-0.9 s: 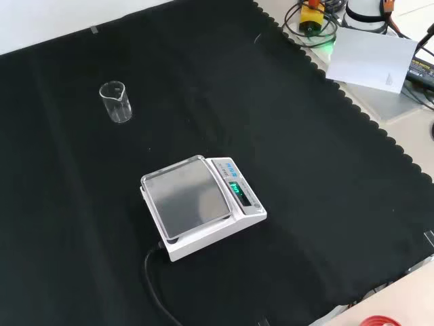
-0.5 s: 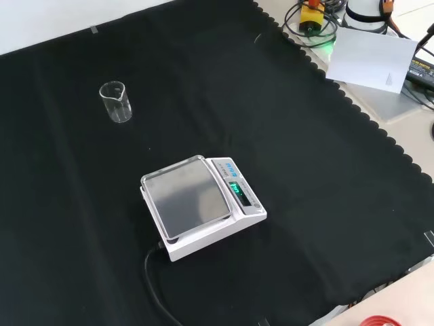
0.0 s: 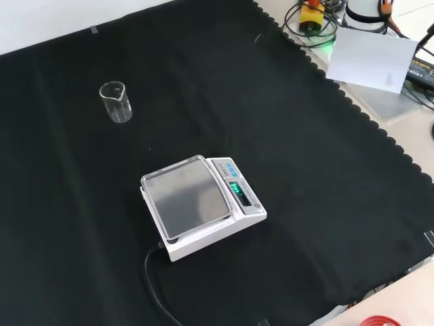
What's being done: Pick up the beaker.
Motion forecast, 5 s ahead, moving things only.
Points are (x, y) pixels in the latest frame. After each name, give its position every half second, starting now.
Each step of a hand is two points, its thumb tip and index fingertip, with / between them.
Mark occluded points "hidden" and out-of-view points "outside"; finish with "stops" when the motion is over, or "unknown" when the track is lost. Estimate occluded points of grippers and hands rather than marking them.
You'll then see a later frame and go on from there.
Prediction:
clear glass beaker: (116, 102) (116, 102) (116, 102) (116, 102) (116, 102) (117, 102) (119, 103) (121, 104) (122, 103) (119, 94) (117, 84)
white five-fingered robot hand: outside outside (170, 43)/(113, 7) (159, 70)/(104, 43) (144, 97)/(91, 77) (137, 105)/(91, 89) (136, 110)/(97, 96) (134, 114)/(103, 104) (132, 117)/(106, 101) (129, 109)/(104, 92) (127, 100)/(100, 83)

